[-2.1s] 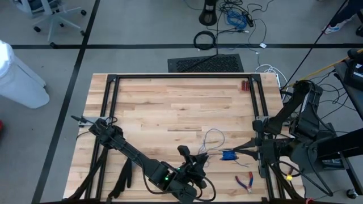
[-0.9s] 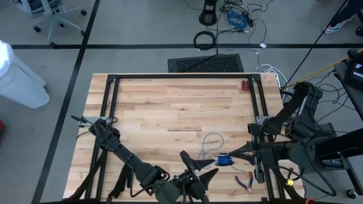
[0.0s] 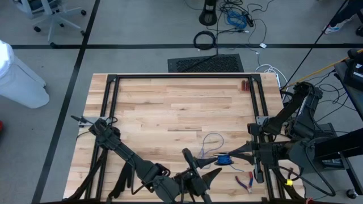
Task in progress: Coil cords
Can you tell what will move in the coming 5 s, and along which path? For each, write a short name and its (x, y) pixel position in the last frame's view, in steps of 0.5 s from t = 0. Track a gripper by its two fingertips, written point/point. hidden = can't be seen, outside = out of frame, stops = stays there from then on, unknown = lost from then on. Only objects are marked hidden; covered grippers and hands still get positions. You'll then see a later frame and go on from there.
blue wire spool: (224, 159) (223, 160) (208, 167) (191, 167) (190, 154) (193, 149) (195, 148) (196, 148) (195, 148) stops
thin blue wire: (210, 148) (209, 149) (210, 151) (204, 159) (196, 161) stops
robot's left gripper: (217, 159)/(221, 168) (219, 163)/(219, 164) (207, 173)/(207, 173) (186, 174)/(186, 174) (189, 160)/(189, 160) (192, 155)/(192, 155) stops
robot's right gripper: (229, 154)/(229, 154) (225, 153)/(225, 153) (228, 153)/(228, 150) (212, 160)/(210, 154) (197, 168)/(195, 162) (189, 171)/(186, 162) (187, 171)/(184, 163) (183, 174)/(180, 166) (185, 172)/(184, 171) (192, 175)/(189, 168) (186, 174)/(183, 166)

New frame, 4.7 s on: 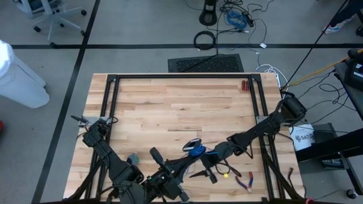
blue wire spool: (195, 148) (193, 152) (192, 155) (191, 164) (187, 177) (182, 181) (186, 183) hidden hidden (183, 182) (183, 174)
thin blue wire: (197, 160) (195, 160) (193, 161) (193, 160) (200, 162) (211, 167) (208, 176) (201, 178) (198, 171) (203, 164) (205, 161)
robot's left gripper: (192, 157)/(192, 157) (192, 157)/(192, 157) (189, 163)/(189, 163) (187, 168)/(187, 168) (183, 185)/(183, 185) (177, 189)/(177, 189) (179, 193)/(179, 193) (185, 194)/(185, 194) outside (183, 203)/(183, 203) (180, 179)/(180, 179)
robot's right gripper: (189, 177)/(185, 168) (186, 173)/(183, 167) (188, 168)/(188, 167) (192, 161)/(192, 161) (213, 160)/(213, 160) (225, 170)/(225, 170) (222, 178)/(222, 178) (216, 176)/(216, 176) (205, 170)/(205, 170) (210, 156)/(210, 156) (216, 155)/(215, 152)

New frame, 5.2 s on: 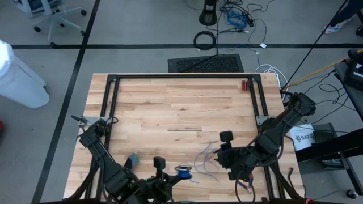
blue wire spool: (184, 173) (184, 172) (185, 171) (185, 171) (185, 173) (185, 178) (186, 185) (189, 188) (191, 182) (194, 179) (201, 189)
thin blue wire: (206, 162) (205, 162) (205, 162) (205, 162) (204, 162) (201, 172) (203, 176) (208, 177) (211, 180) (211, 182) (208, 177)
robot's left gripper: (181, 178)/(181, 178) (181, 177)/(181, 177) (182, 176)/(182, 176) (182, 176)/(182, 176) (182, 177)/(182, 177) (181, 186)/(181, 186) (183, 183)/(183, 183) (183, 196)/(183, 196) (188, 184)/(188, 184) (191, 183)/(191, 183) (197, 192)/(197, 192)
robot's right gripper: (215, 158)/(214, 153) (205, 173)/(203, 166) (203, 173)/(201, 167) (200, 170)/(199, 166) (206, 177)/(206, 177) (210, 182)/(210, 182) (208, 185)/(208, 185) (216, 187)/(216, 187) (220, 199)/(220, 199) (219, 202)/(219, 202) (208, 192)/(208, 192)

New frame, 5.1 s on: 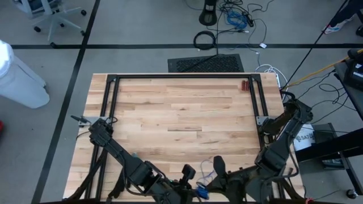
blue wire spool: (202, 192) (204, 198) hidden (205, 201) (202, 180) (212, 155) (214, 135) (210, 129) (210, 139) (200, 145) (194, 149)
thin blue wire: (207, 175) (205, 177) (200, 176) (201, 181) (201, 176) (203, 165) (203, 160) (198, 157) (197, 159) (193, 160) (192, 162)
robot's left gripper: (199, 194)/(199, 194) (199, 202)/(199, 202) outside outside (198, 185)/(198, 185) (207, 156)/(207, 156) (216, 129)/(216, 129) (206, 132)/(206, 132) (207, 141)/(207, 141) (197, 149)/(197, 149) (191, 156)/(191, 156)
robot's right gripper: (206, 190)/(206, 190) (204, 189)/(204, 189) (201, 185)/(201, 184) (208, 189)/(206, 185) (213, 178)/(211, 171) (210, 172)/(209, 166) (209, 168)/(208, 162) (213, 164)/(213, 158) (226, 165)/(225, 158) (229, 168)/(228, 161) (212, 165)/(211, 159)

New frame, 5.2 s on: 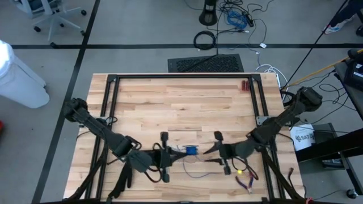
blue wire spool: (191, 151) (187, 155) (183, 159) (181, 163) (182, 160) (183, 159) (181, 156) (179, 152) (181, 148) stops
thin blue wire: (192, 162) (190, 164) (189, 165) (188, 167) (188, 166) (188, 165) (190, 162) (194, 160) (198, 163) (202, 165) (204, 164)
robot's left gripper: (187, 155)/(187, 155) (180, 149)/(180, 149) (176, 158)/(176, 158) (174, 164)/(174, 164) (175, 161)/(175, 161) (175, 160)/(175, 160) (174, 157)/(174, 157) (174, 152)/(174, 152) (171, 163)/(171, 163) (178, 145)/(178, 145) (177, 146)/(177, 146)
robot's right gripper: (205, 161)/(204, 155) (187, 158)/(185, 151) (177, 154)/(176, 147) (179, 158)/(176, 151) (173, 161)/(170, 154) (174, 158)/(173, 157) (189, 159)/(189, 159) (199, 160)/(199, 160) (198, 159)/(198, 159) (212, 163)/(212, 163) (215, 159)/(215, 159)

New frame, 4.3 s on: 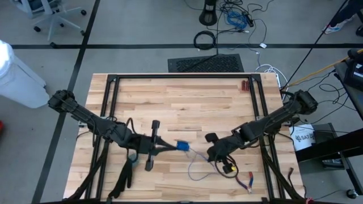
blue wire spool: (183, 146) (182, 145) (182, 146) (184, 153) (188, 160) (193, 164) (194, 164) (192, 169) (191, 170) (194, 155) (195, 152)
thin blue wire: (201, 165) (203, 165) (204, 163) (198, 155) (189, 151) (187, 152) (189, 157) (189, 164) (187, 166) (180, 160) (179, 163)
robot's left gripper: (176, 149)/(176, 149) (177, 143)/(177, 143) (176, 147)/(176, 147) (178, 154)/(178, 154) (182, 162)/(182, 162) (186, 165)/(186, 165) (187, 164)/(187, 164) (185, 168)/(185, 168) (184, 170)/(184, 170) (187, 158)/(187, 158) (188, 155)/(188, 155)
robot's right gripper: (208, 162)/(208, 162) (215, 162)/(215, 162) (213, 157)/(213, 157) (203, 150)/(203, 150) (190, 141)/(190, 141) (186, 139)/(186, 139) (188, 147)/(188, 147) (187, 154)/(187, 154) (196, 159)/(195, 156) (206, 161)/(206, 155) (197, 157)/(198, 152)

